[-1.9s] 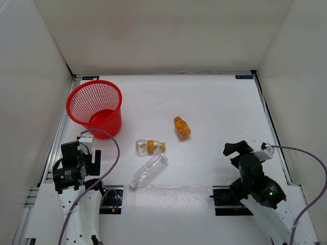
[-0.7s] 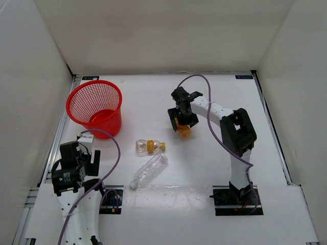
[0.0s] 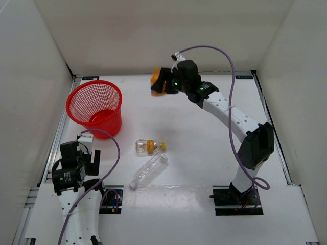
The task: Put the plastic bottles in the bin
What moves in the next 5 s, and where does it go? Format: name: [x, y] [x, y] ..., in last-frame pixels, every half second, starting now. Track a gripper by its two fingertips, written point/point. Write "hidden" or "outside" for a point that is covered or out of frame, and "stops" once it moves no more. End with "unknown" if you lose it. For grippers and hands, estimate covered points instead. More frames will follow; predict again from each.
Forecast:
orange juice bottle: [158, 82] [93, 83] [97, 100] [102, 116] [101, 117] hidden [100, 117] stops
robot's left gripper: [73, 165]/[94, 167] [74, 166]/[94, 167] [73, 166]/[94, 167] [63, 149]/[85, 154] [67, 83]/[87, 96] [108, 71]/[122, 87] [135, 133]/[136, 151] [144, 141]/[145, 158] [144, 143]/[146, 154] [130, 86]/[140, 97] [72, 92]/[86, 96]
robot's right gripper: [151, 88]/[161, 88] [87, 89]/[96, 87] [88, 96]/[102, 91] [104, 84]/[121, 76] [175, 99]/[192, 95] [183, 112]/[200, 112] [189, 120]/[206, 120] [193, 126]/[211, 125] [199, 127]/[217, 127] [197, 129]/[214, 129] [178, 140]/[193, 148]

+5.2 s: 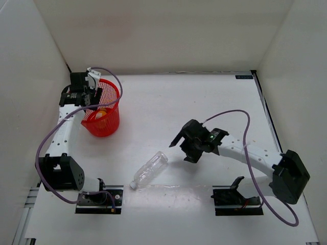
large clear bottle with white cap: [150, 170] [150, 170] [149, 168] [152, 151] [149, 128] [139, 118] [134, 116] [133, 115] hidden [92, 101] [102, 107]
robot's left gripper: [76, 100]/[92, 105] [70, 101]/[90, 106] [76, 112]/[95, 120] [109, 125]/[122, 137] [125, 126]/[135, 138] [128, 120]/[138, 131] [130, 124]/[138, 133] [110, 100]/[122, 110] [80, 82]/[95, 88] [76, 94]/[94, 98] [72, 102]/[92, 111]
robot's right gripper: [170, 146]/[184, 158] [154, 153]/[167, 166] [153, 153]/[161, 160] [154, 142]/[163, 146] [149, 111]/[156, 114] [144, 101]/[149, 106] [141, 101]/[146, 107] [154, 87]/[163, 92] [183, 85]/[195, 88] [195, 88]/[208, 91] [205, 99]/[220, 106]

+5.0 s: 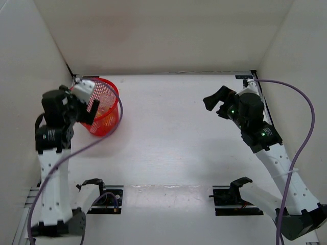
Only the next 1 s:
robot's left gripper: [72, 102]/[92, 110] [76, 160]/[94, 167] [75, 160]/[94, 165]
robot's right gripper: [205, 99]/[220, 105] [212, 123]/[228, 131] [216, 127]/[231, 136]

